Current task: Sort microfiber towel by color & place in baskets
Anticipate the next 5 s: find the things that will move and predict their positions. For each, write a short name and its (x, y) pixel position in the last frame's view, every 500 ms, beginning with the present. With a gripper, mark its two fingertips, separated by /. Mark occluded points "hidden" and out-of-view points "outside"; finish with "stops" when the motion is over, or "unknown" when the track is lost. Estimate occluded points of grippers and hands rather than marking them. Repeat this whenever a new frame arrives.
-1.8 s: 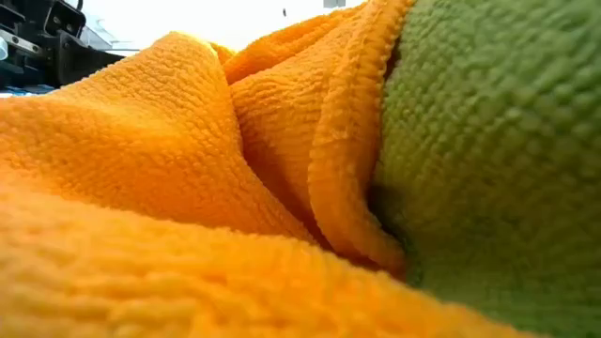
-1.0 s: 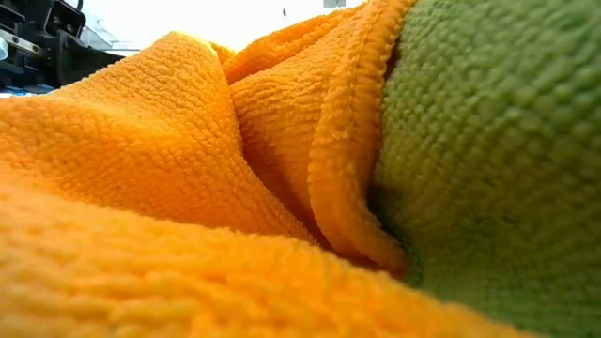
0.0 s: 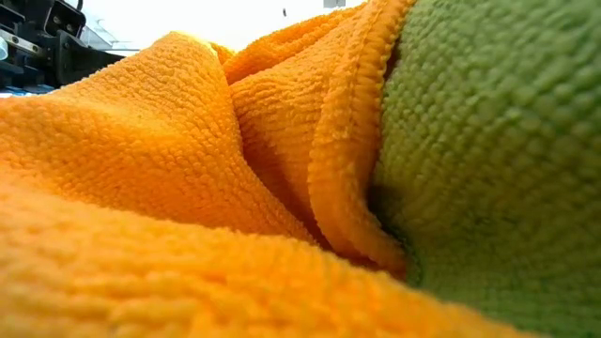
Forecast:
black robot gripper: (137, 64)/(122, 68) (137, 64)/(122, 68) (137, 60)/(123, 63) (139, 52)/(127, 54) (162, 25)/(154, 27) (188, 21)/(178, 22) (191, 67)/(174, 68) (208, 99)/(185, 100) (215, 115)/(195, 117) (213, 121)/(202, 122) (210, 122)/(206, 123)

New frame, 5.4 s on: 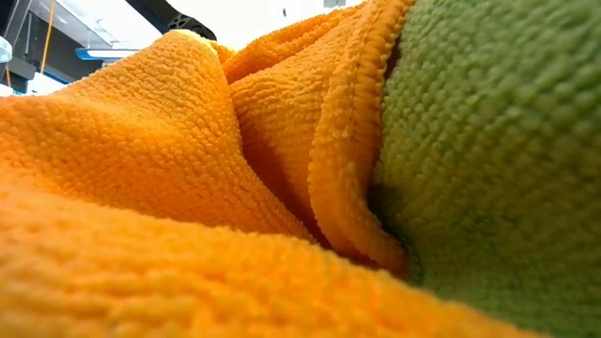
orange microfiber towel: hidden hidden (96, 58) (100, 38) (97, 33) (38, 42) hidden hidden hidden hidden hidden
black robot gripper: (210, 120)/(206, 121) (168, 83)/(163, 84) outside outside outside outside outside outside outside outside outside

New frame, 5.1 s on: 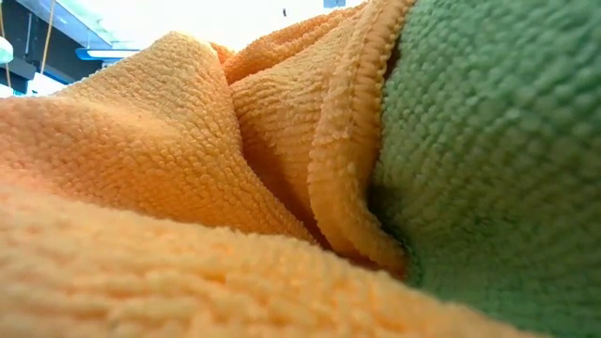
black robot gripper: outside outside outside outside outside (150, 23)/(144, 26) (178, 44)/(170, 48) (182, 62)/(174, 65) (179, 73)/(171, 75) (175, 78)/(167, 80) (171, 83)/(163, 84)

